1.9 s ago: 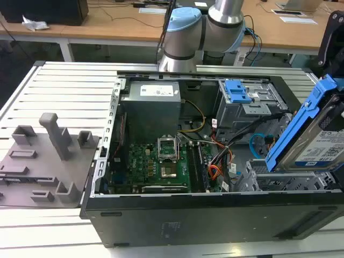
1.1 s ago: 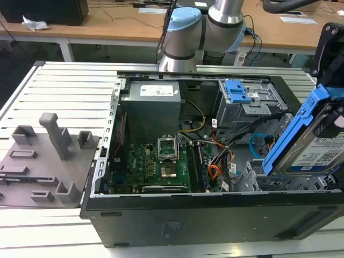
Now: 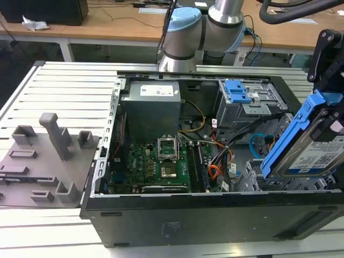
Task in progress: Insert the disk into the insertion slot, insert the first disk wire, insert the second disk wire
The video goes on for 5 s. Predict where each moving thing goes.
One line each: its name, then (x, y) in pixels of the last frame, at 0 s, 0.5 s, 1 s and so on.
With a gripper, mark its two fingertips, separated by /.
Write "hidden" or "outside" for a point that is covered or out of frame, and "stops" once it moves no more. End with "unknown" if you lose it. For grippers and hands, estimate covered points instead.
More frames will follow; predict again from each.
hard disk in blue caddy: (317, 140) (315, 142) (315, 144) (314, 145) (313, 146) (313, 146) (310, 140) (309, 138) (309, 139) (307, 140) (306, 141)
gripper: (309, 120)/(320, 135) (308, 122)/(318, 137) (306, 124)/(317, 139) (305, 125)/(316, 140) (304, 126)/(315, 141) (303, 126)/(313, 141) (300, 121)/(309, 135) (299, 120)/(308, 134) (298, 120)/(308, 135) (297, 123)/(306, 137) (296, 124)/(305, 138)

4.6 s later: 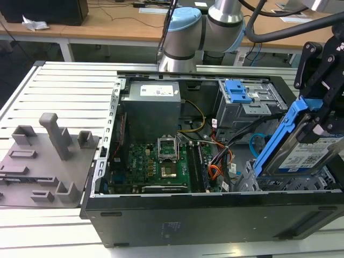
hard disk in blue caddy: (307, 141) (306, 142) (306, 142) (308, 139) (308, 137) (305, 137) (303, 138) (299, 142) (295, 147) (293, 150) (292, 151)
gripper: (296, 123)/(306, 137) (296, 124)/(305, 138) (296, 124)/(305, 139) (298, 120)/(307, 134) (296, 118)/(305, 132) (295, 118)/(304, 131) (292, 121)/(301, 134) (287, 128)/(295, 142) (284, 132)/(292, 145) (283, 134)/(290, 147) (282, 135)/(289, 149)

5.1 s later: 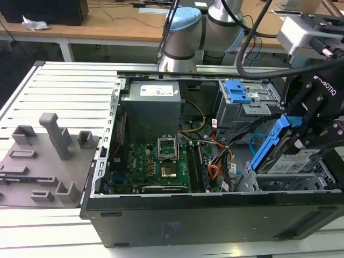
hard disk in blue caddy: (291, 151) (286, 159) (281, 166) (276, 174) (273, 180) stops
gripper: (282, 136)/(289, 149) (281, 137)/(288, 151) (280, 138)/(287, 152) (280, 138)/(287, 152) (279, 137)/(288, 153) (283, 145)/(284, 146) (283, 145)/(283, 145) (294, 143)/(294, 143) (297, 143)/(297, 143) (295, 145)/(295, 146) (293, 148)/(293, 149)

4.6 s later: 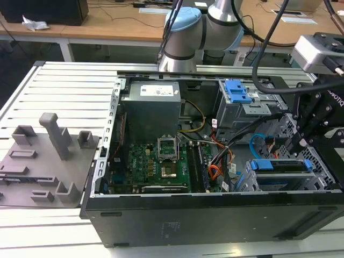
gripper: (295, 146)/(295, 146) (293, 149)/(293, 149) (292, 149)/(293, 149) (292, 149)/(293, 149) (293, 148)/(293, 149) (296, 144)/(297, 144) (298, 142)/(298, 142) (297, 140)/(299, 143) (294, 134)/(303, 149) (291, 130)/(300, 144) (287, 122)/(295, 136)

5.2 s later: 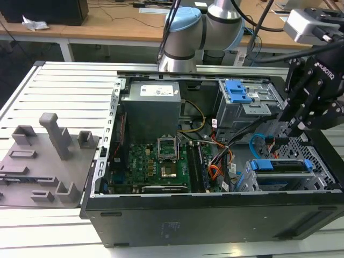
gripper: (285, 119)/(293, 132) (283, 117)/(291, 130) (282, 119)/(290, 132) (282, 121)/(289, 134) (280, 123)/(288, 136) (279, 128)/(286, 141) (279, 131)/(285, 144) (279, 132)/(285, 144) (281, 137)/(282, 139) stops

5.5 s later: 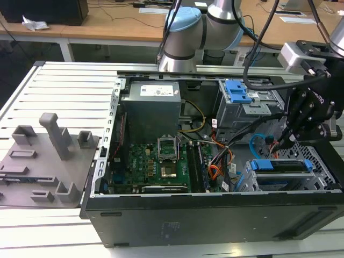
multicolored power wire with black connector: (278, 146) (279, 149) (281, 151) (282, 153) stops
gripper: (284, 139)/(285, 141) (286, 143)/(288, 146) (288, 147)/(289, 149) (290, 150)/(292, 153) (292, 153)/(293, 155) (292, 153)/(293, 156) (292, 154)/(294, 157) (292, 153)/(293, 156) (292, 153)/(293, 156) (293, 154)/(294, 157) (292, 156)/(293, 159)

